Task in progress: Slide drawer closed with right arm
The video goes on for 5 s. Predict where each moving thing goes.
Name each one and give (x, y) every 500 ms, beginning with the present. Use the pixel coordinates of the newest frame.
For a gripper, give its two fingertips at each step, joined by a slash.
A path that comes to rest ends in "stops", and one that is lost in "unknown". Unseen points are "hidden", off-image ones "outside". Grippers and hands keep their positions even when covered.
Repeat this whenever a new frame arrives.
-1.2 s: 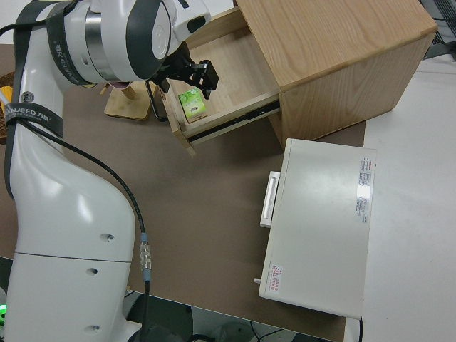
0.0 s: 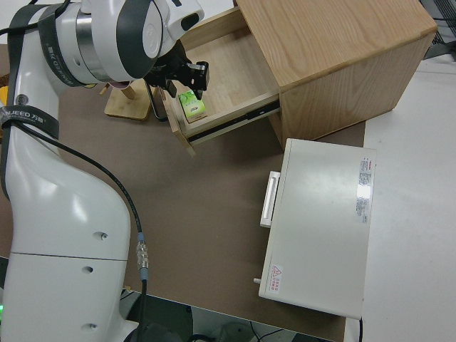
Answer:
wooden drawer with black handle: (212, 77) (212, 77) (212, 77) (212, 77) (212, 77) (212, 77) (212, 77) (212, 77) (219, 74) (237, 67) (254, 59)
small green box: (192, 105) (192, 105) (192, 105) (192, 105) (192, 105) (192, 105) (192, 105) (192, 105) (200, 102) (217, 94) (235, 87)
black robot gripper: (173, 97)/(199, 99) (180, 98)/(192, 99) (167, 100)/(170, 100) (123, 104)/(126, 102) (108, 109)/(111, 106) (103, 115)/(108, 112) (118, 123)/(123, 120) (139, 121)/(143, 119) (159, 117)/(163, 115) (177, 110)/(181, 108) (195, 103)/(199, 100)

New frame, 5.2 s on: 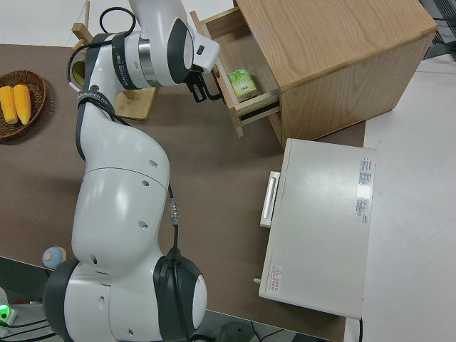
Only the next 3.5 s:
wooden drawer with black handle: (261, 56) (281, 48) (300, 40) (308, 37) stops
black robot gripper: (202, 100)/(206, 98) (224, 96)/(228, 94) (246, 93)/(250, 90) (253, 91)/(258, 88) (233, 91)/(237, 88) (173, 95)/(179, 93) (164, 102)/(177, 103) (154, 110)/(176, 114)

